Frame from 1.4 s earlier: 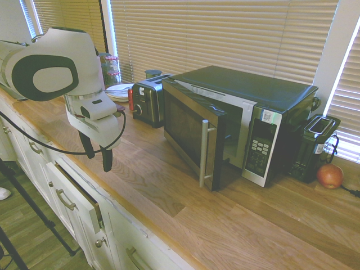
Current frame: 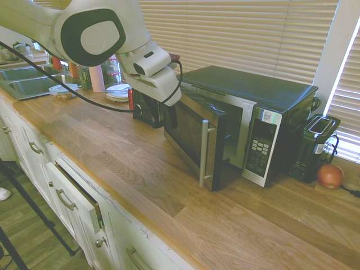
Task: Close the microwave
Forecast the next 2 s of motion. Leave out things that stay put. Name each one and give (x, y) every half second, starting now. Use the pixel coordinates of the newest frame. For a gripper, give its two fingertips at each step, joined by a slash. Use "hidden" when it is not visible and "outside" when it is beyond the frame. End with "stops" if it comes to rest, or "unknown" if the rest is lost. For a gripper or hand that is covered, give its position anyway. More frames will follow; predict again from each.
black microwave door: (191, 133) (191, 133) (202, 127) (205, 124) (205, 124)
gripper: (173, 125)/(157, 116) (200, 125)/(183, 114) (220, 117)/(202, 108) (223, 114)/(204, 106) (177, 121)/(161, 111)

